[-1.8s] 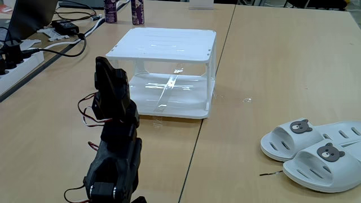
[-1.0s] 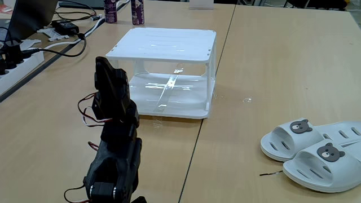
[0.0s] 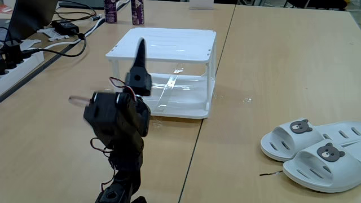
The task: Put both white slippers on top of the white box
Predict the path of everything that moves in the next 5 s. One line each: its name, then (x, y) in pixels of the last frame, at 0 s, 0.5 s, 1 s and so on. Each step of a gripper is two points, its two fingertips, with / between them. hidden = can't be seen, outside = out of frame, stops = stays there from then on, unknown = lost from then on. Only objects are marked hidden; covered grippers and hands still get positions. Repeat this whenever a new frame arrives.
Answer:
white slipper with bear face: (312, 138) (312, 138) (312, 138) (312, 138) (312, 138) (313, 138) (314, 138) (317, 124) (318, 89) hidden (162, 1)
gripper: (146, 41)/(146, 41) (198, 115)/(198, 115) (246, 128)/(245, 135) (265, 125)/(264, 132) (291, 121)/(288, 131) (307, 124)/(303, 135) (311, 119)/(309, 126) (313, 118)/(312, 119) (318, 65)/(317, 66) outside outside

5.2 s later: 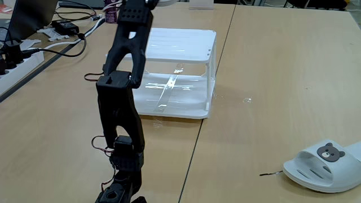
white slipper with bear face: (162, 1) (121, 2) (130, 12) (142, 24) (138, 32) (138, 36) stops
gripper: outside outside outside (144, 7)/(144, 8) (140, 16)/(140, 16) (141, 20)/(139, 29) (141, 24)/(139, 35) (140, 24)/(138, 35) (137, 14)/(134, 31) (134, 24)/(132, 43) (139, 42)/(139, 42)

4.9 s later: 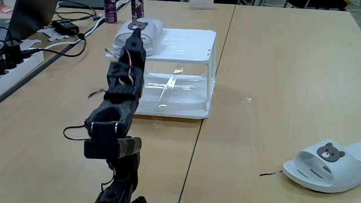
white slipper with bear face: (329, 166) (329, 166) (329, 166) (329, 166) (329, 166) (329, 166) (329, 166) (331, 164) (331, 158) (333, 103) (313, 21)
gripper: (139, 29)/(139, 30) (167, 102)/(167, 102) (236, 151)/(236, 151) (259, 149)/(257, 155) (297, 147)/(294, 158) (313, 148)/(309, 160) (331, 146)/(326, 159) (342, 140)/(337, 153) (337, 139)/(337, 140) (351, 83)/(351, 84) outside

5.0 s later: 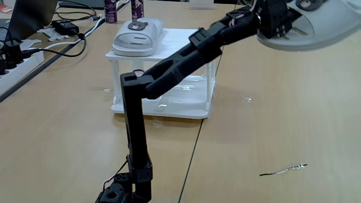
white slipper with bear face: (313, 21) (262, 16) (196, 12) (170, 10) (175, 15) (182, 24) (181, 30) (180, 36) (178, 39) stops
gripper: outside outside outside outside outside (183, 9)/(183, 9) (183, 14)/(183, 15) (183, 19)/(181, 28) (181, 27)/(179, 36) (178, 22)/(175, 37) (170, 6)/(167, 22)

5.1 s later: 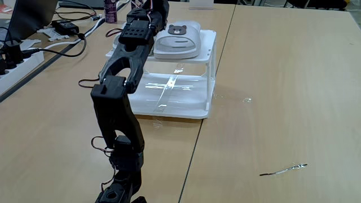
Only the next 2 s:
gripper: outside/(165, 13) outside outside (104, 45)/(104, 45) (96, 57)/(96, 57)

